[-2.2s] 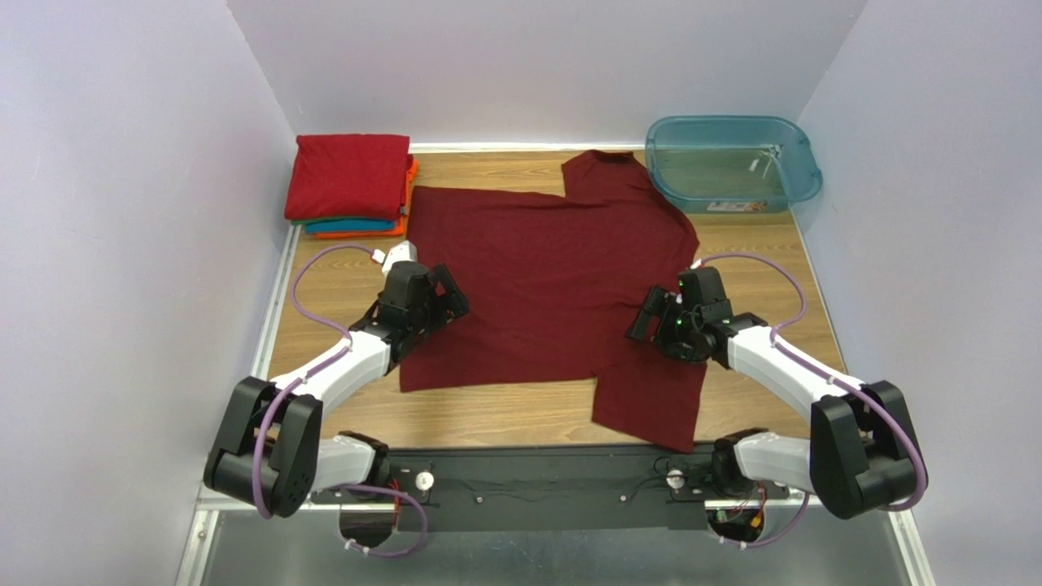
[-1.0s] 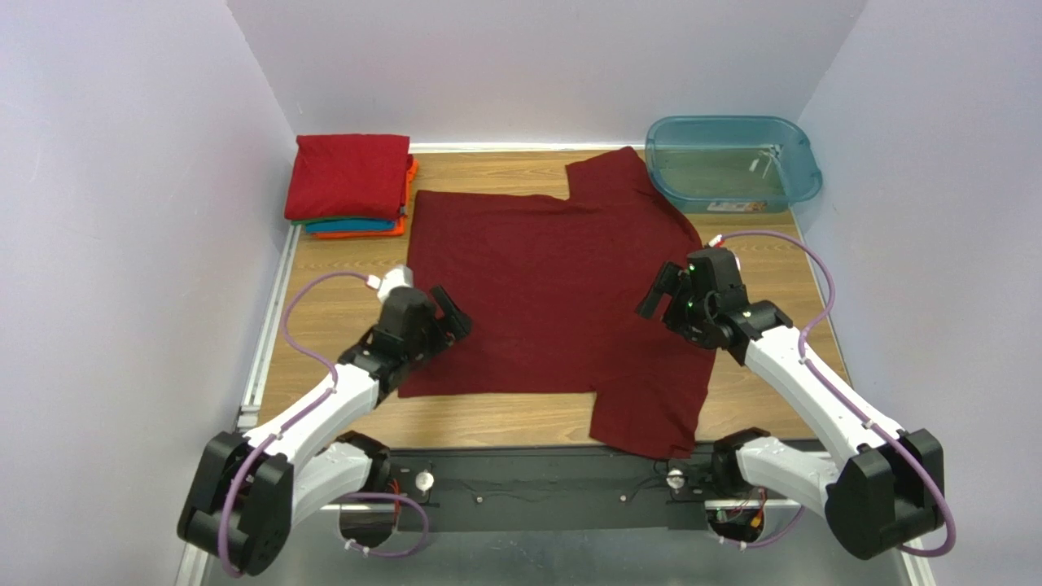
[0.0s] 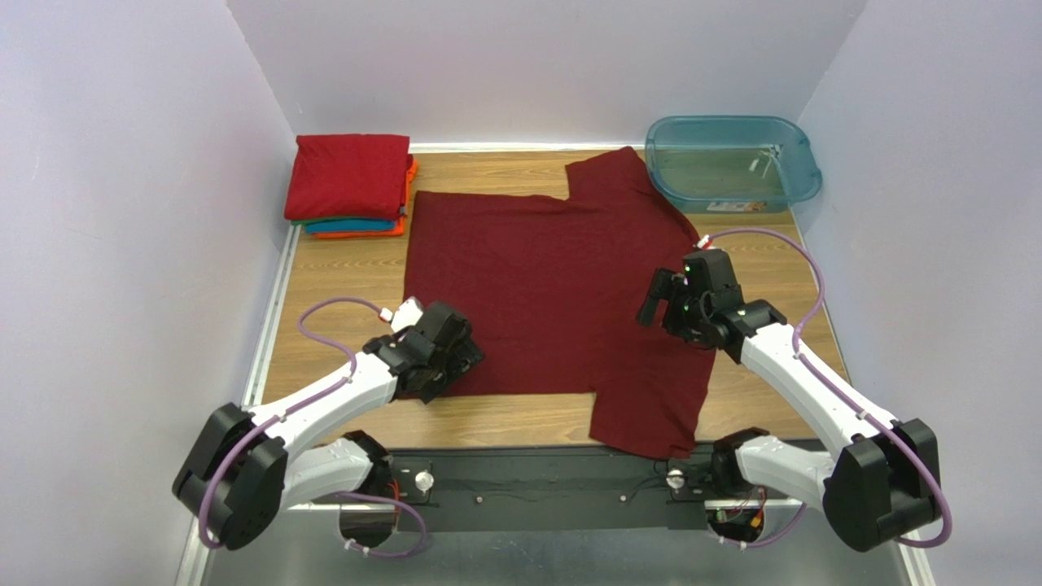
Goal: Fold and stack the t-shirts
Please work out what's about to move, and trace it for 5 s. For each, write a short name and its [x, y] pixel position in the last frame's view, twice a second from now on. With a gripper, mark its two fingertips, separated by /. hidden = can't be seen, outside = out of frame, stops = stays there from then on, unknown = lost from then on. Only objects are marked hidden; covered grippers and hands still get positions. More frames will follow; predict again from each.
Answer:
left gripper: [479, 358]/[431, 399] [466, 342]/[417, 391] [460, 343]/[410, 395] [472, 356]/[426, 405] [472, 358]/[437, 398] [463, 362]/[443, 382] [459, 366]/[446, 379] stops
right gripper: [641, 322]/[679, 337] [640, 324]/[677, 339] [639, 325]/[677, 339] [638, 326]/[675, 340] [636, 328]/[674, 341] [635, 329]/[674, 342] [621, 343]/[660, 352] [590, 419]/[630, 410] [619, 447]/[666, 436] [635, 448]/[667, 438] [638, 443]/[653, 439]

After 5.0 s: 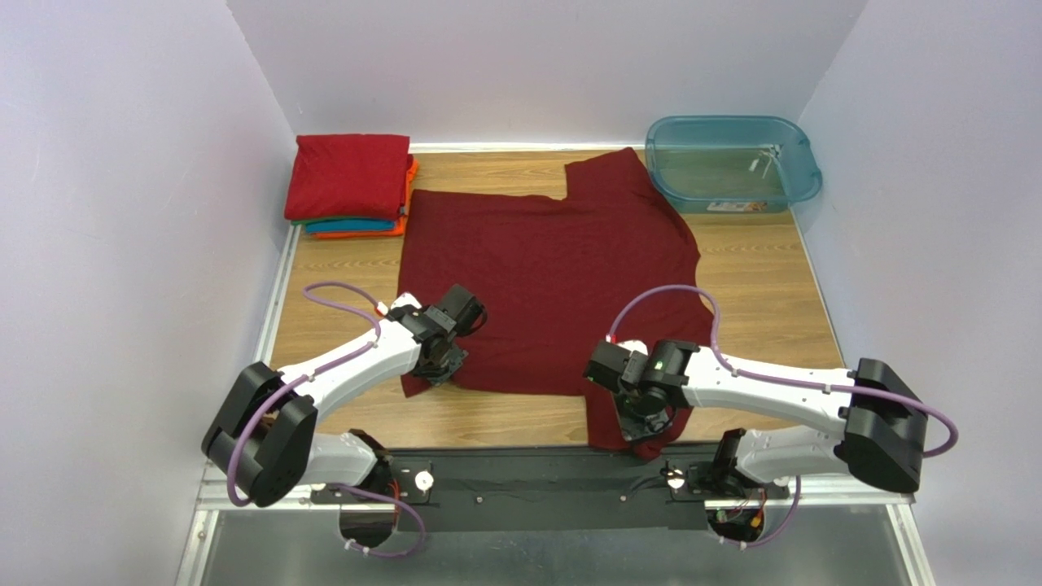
maroon t-shirt: [565, 296] [565, 290] [562, 275] [562, 264] stops
left gripper: [453, 370]/[440, 383] [454, 363]/[441, 374] [461, 345]/[449, 355] [461, 317]/[449, 327] [464, 298]/[451, 308] [479, 275]/[454, 293] [477, 259]/[448, 280] [473, 288]/[433, 312] [468, 306]/[429, 328] [461, 312]/[437, 326] [455, 311]/[435, 323]
right gripper: [638, 443]/[653, 439] [633, 413]/[646, 412] [637, 350]/[650, 350] [628, 314]/[641, 316] [624, 300]/[637, 301] [621, 284]/[638, 286] [615, 264]/[645, 267] [621, 281]/[657, 288] [625, 295]/[663, 303] stops

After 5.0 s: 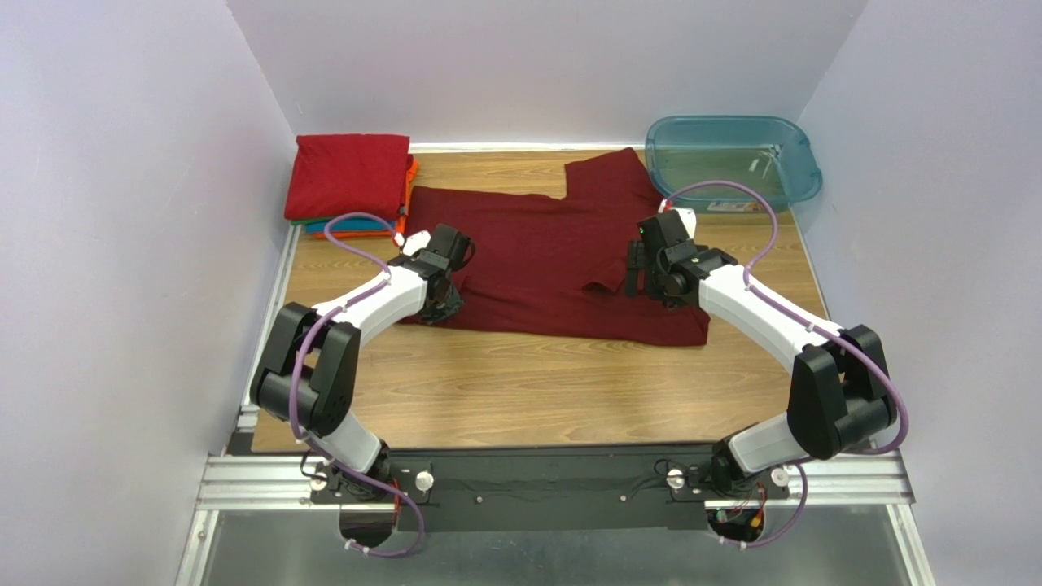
left gripper: [454, 311]/[435, 322] [443, 279]/[426, 289] [447, 248]/[415, 264] [464, 251]/[423, 273] [475, 283]/[433, 301] [472, 279]/[433, 296] [472, 282]/[433, 298] [472, 282]/[433, 298] [471, 282]/[432, 298] [468, 282]/[429, 298] [472, 267]/[434, 285]
right gripper: [630, 295]/[668, 304] [630, 295]/[668, 304] [630, 295]/[668, 304] [611, 295]/[651, 304] [595, 283]/[637, 292] [601, 238]/[637, 248] [608, 226]/[645, 236] [610, 257]/[649, 264] [603, 227]/[640, 236] [611, 206]/[648, 219] [621, 258]/[660, 270]

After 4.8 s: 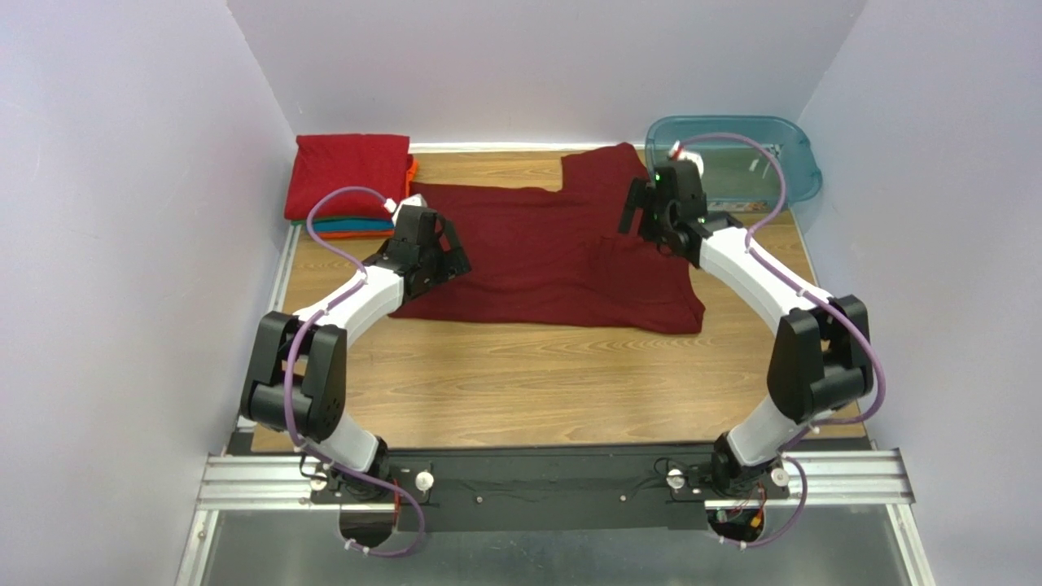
maroon t-shirt: [555, 249] [555, 251] [561, 278] [563, 309] [561, 330] stops
left gripper: [467, 269]/[430, 286] [477, 265]/[440, 283] [476, 305]/[437, 325] [477, 328]/[432, 356] [471, 346]/[425, 381] [461, 299]/[422, 330] [434, 241]/[401, 267] [425, 236]/[392, 258] [421, 247]/[392, 265] [414, 255]/[397, 267] [413, 264]/[401, 274]
right gripper: [624, 231]/[659, 246] [619, 290]/[661, 300] [632, 320]/[673, 332] [640, 346]/[686, 366] [644, 362]/[696, 388] [647, 308]/[692, 330] [647, 290]/[688, 309] [645, 296]/[686, 310] stops

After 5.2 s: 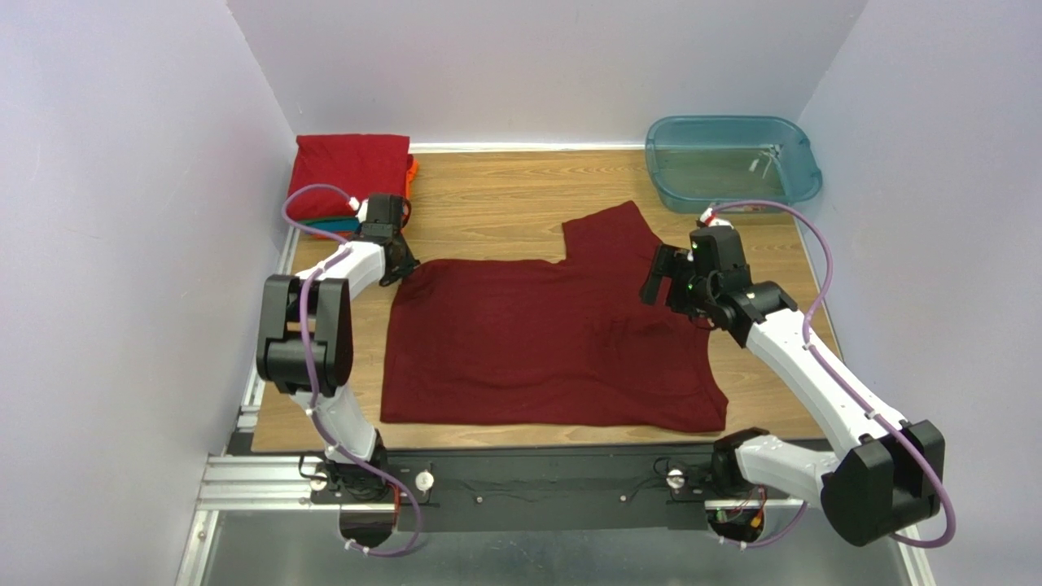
maroon t-shirt: [560, 334] [560, 334] [560, 334] [560, 334] [560, 334] [560, 334] [559, 337] [553, 347] [552, 354] stops
left gripper: [414, 267]/[402, 277] [414, 259]/[404, 267] [422, 256]/[412, 264] [422, 256]/[412, 264] [422, 256]/[412, 264] [421, 257]/[411, 265] [415, 266]/[406, 274] [410, 285]/[400, 293] [400, 294]/[392, 302] [396, 306]/[388, 314] [396, 320]/[388, 328]
right gripper: [646, 300]/[685, 314] [628, 252]/[666, 265] [596, 197]/[632, 207] [604, 192]/[632, 202] [617, 201]/[632, 207] [627, 215]/[637, 219] [639, 235]/[649, 239] [661, 263]/[670, 268] [675, 283]/[685, 288] [684, 307]/[694, 312] [685, 336]/[695, 341]

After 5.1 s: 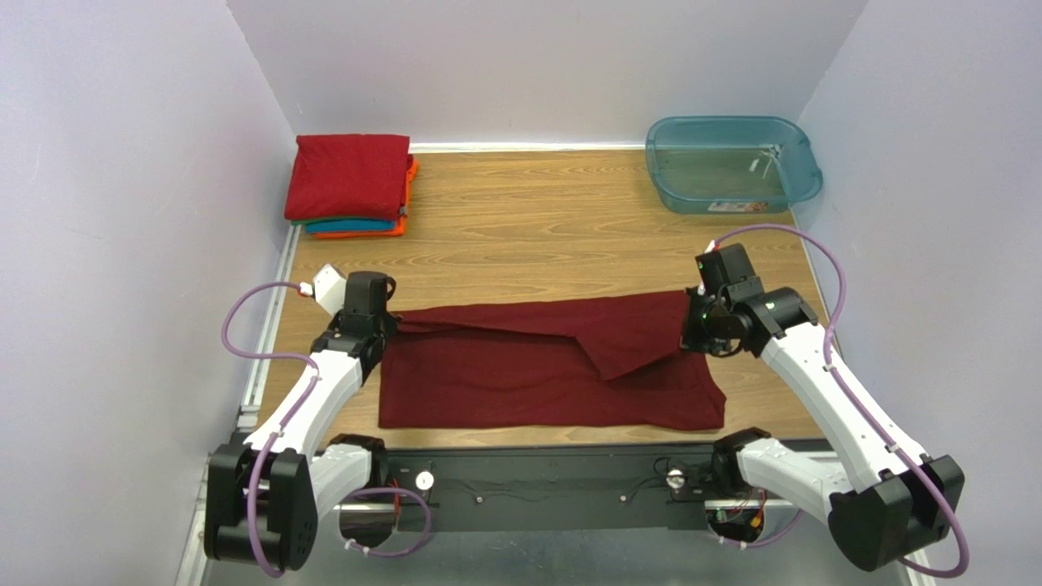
left gripper: [396, 324]/[388, 332] [410, 316]/[384, 346] [420, 296]/[389, 326] [423, 308]/[391, 336] [423, 309]/[391, 337] [423, 309]/[391, 337] [424, 309]/[391, 337] [425, 309]/[393, 336] [436, 307]/[403, 333] [487, 304]/[449, 327] [484, 330]/[446, 350]
right gripper: [685, 343]/[695, 348] [654, 379]/[698, 383] [584, 376]/[627, 366] [582, 377]/[612, 373] [592, 379]/[608, 376] [595, 381]/[607, 377] [592, 377]/[604, 374] [578, 373]/[596, 369] [567, 364]/[605, 359] [622, 347]/[659, 361] [624, 352]/[664, 368]

